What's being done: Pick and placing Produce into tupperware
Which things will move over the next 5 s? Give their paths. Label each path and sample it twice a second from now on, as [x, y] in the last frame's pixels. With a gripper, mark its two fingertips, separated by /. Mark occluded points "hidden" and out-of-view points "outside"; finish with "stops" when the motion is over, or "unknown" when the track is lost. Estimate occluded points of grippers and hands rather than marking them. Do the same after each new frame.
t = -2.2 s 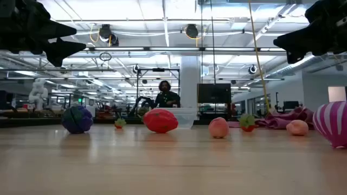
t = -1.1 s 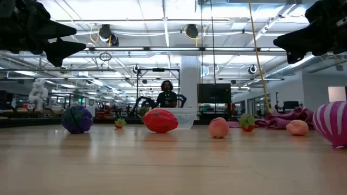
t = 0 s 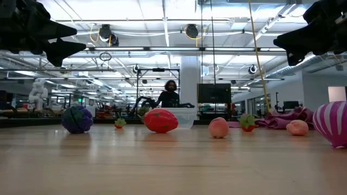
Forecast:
robot's left gripper: [86, 46]/[76, 32] [86, 44]/[76, 29] [86, 44]/[77, 27] [82, 14]/outside outside outside [83, 2]/outside [77, 34]/[77, 25] [69, 44]/[87, 41] [92, 48]/[113, 42] [70, 63]/[97, 60]
robot's right gripper: [277, 40]/[274, 42] [276, 33]/[273, 37] [276, 33]/[273, 37] outside outside outside outside outside outside outside outside

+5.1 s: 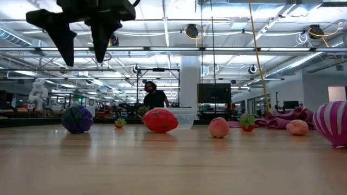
purple toy grapes: [77, 120] [77, 120] [84, 119] [109, 120] [115, 120] [116, 120] [117, 120] [118, 120] [117, 120] [113, 120] [121, 109]
robot's left gripper: [72, 67]/[100, 64] [64, 88]/[101, 85] [65, 110]/[103, 106] [61, 115]/[99, 113] [87, 115]/[124, 106] [105, 113]/[140, 102] [103, 115]/[138, 105] [104, 128]/[138, 120] [97, 128]/[131, 122] [103, 127]/[126, 123] [110, 118]/[132, 112]

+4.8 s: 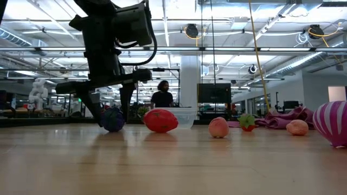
purple toy grapes: [113, 120] [142, 86] [170, 63] [174, 73] [174, 85] [175, 97] [176, 102] [177, 103] [180, 103] stops
robot's left gripper: [104, 126]/[126, 122] [146, 85]/[165, 75] [164, 69]/[177, 60] [172, 83]/[183, 76] [170, 104]/[182, 97] [171, 108]/[184, 102] [171, 108]/[184, 102] [171, 111]/[185, 106] [176, 109]/[189, 103] stops

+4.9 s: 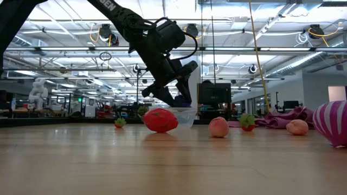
purple toy grapes: [181, 102] [180, 102] [180, 102] [178, 103] [176, 105] [175, 105] [176, 105] [180, 115] [182, 118] stops
robot's left gripper: [178, 108]/[191, 102] [175, 106]/[188, 102] [176, 105]/[189, 102] [172, 110]/[185, 106] [172, 110]/[185, 106] [172, 110]/[185, 106] [172, 110]/[186, 106] [177, 105]/[192, 100] [158, 77]/[172, 71] [118, 85]/[135, 85] [116, 109]/[131, 113]

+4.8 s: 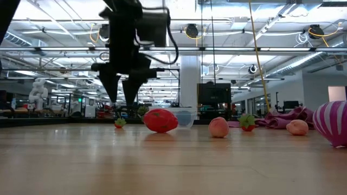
small toy strawberry: [120, 123] [120, 123] [120, 123] [120, 123] [120, 122] [120, 120] [123, 115] [145, 89] [165, 78] [170, 92] hidden
robot's left gripper: [114, 103]/[129, 108] [117, 112]/[132, 115] [116, 125]/[131, 128] [119, 125]/[129, 127] [120, 126]/[126, 127] [119, 126]/[124, 127] [125, 119]/[130, 120] [144, 88]/[149, 88] [172, 74]/[176, 72] [172, 104]/[177, 103] [170, 112]/[175, 111]

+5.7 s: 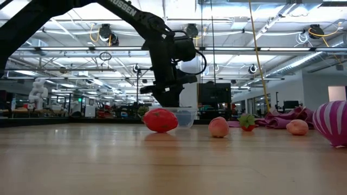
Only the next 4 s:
robot's left gripper: [170, 114]/[175, 113] [169, 119]/[174, 119] [170, 119]/[175, 119] [170, 119]/[176, 118] [168, 119]/[178, 118] [166, 84]/[174, 83] [139, 59]/[147, 58] [78, 45]/[88, 43] outside/[0, 24]
robot's right gripper: outside outside outside outside outside outside outside outside [228, 8]/[227, 10]

